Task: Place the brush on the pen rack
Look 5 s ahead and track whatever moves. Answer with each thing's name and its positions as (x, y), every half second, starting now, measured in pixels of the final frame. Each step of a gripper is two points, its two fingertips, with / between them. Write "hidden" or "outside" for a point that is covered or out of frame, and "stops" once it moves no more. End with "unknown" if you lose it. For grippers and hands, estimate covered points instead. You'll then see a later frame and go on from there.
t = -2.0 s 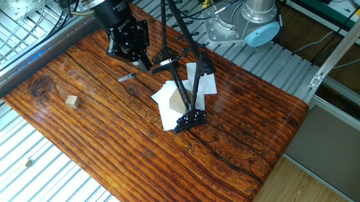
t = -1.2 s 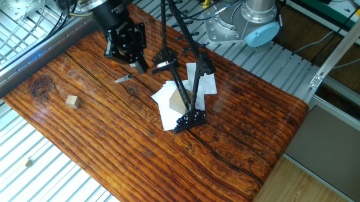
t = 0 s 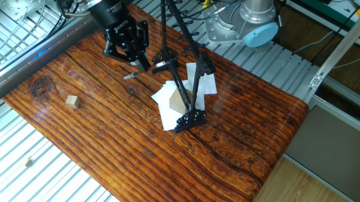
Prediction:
calligraphy brush: (148, 70) (143, 68) (139, 68) (142, 64) (145, 62) (150, 57) (150, 55) (141, 57) (124, 57) (111, 58) (103, 61)
gripper: (146, 65)/(146, 65) (141, 63)/(141, 63) (135, 64)/(135, 65) (134, 63)/(134, 63) (144, 57)/(143, 58) (148, 53)/(148, 53) (150, 51)/(149, 51) (139, 54)/(139, 54) (123, 53)/(122, 53) (110, 55)/(110, 55) (102, 59)/(102, 59)

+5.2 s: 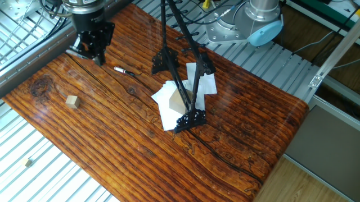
calligraphy brush: (101, 63) (102, 66) (113, 67) (124, 68) (131, 68) (133, 65) (135, 62) (136, 59) (135, 59) (135, 61) (134, 65)
gripper: (101, 61)/(100, 61) (103, 65)/(103, 65) (112, 65)/(112, 66) (125, 66)/(125, 66) (133, 65)/(132, 65) (136, 59)/(136, 60) (136, 57)/(136, 57) (136, 55)/(136, 56) (135, 54)/(135, 54) (134, 57)/(134, 57) (133, 61)/(133, 61)

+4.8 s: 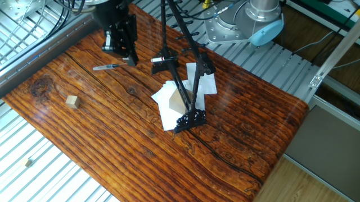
calligraphy brush: (135, 63) (132, 67) (133, 64) (134, 60) (134, 55) (134, 51) (132, 49) (132, 49) (132, 50) (132, 52) (133, 55)
gripper: (134, 59)/(134, 59) (130, 64)/(130, 64) (132, 62)/(132, 62) (134, 56)/(134, 56) (134, 51)/(134, 51) (134, 46)/(134, 46) (132, 45)/(132, 45) (132, 45)/(132, 45) (132, 46)/(131, 46) (131, 48)/(131, 48) (132, 52)/(132, 52)

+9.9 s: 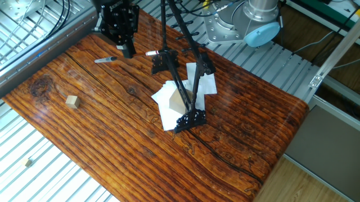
calligraphy brush: (132, 56) (135, 57) (138, 57) (139, 58) (138, 59) (137, 60) (137, 60) (137, 60) (138, 59) stops
gripper: (130, 52)/(130, 52) (128, 54)/(127, 54) (135, 53)/(135, 53) (138, 53)/(138, 53) (137, 54)/(137, 54) (136, 55)/(136, 55) (135, 55)/(135, 55) (134, 55)/(134, 55) (136, 55)/(136, 55) stops

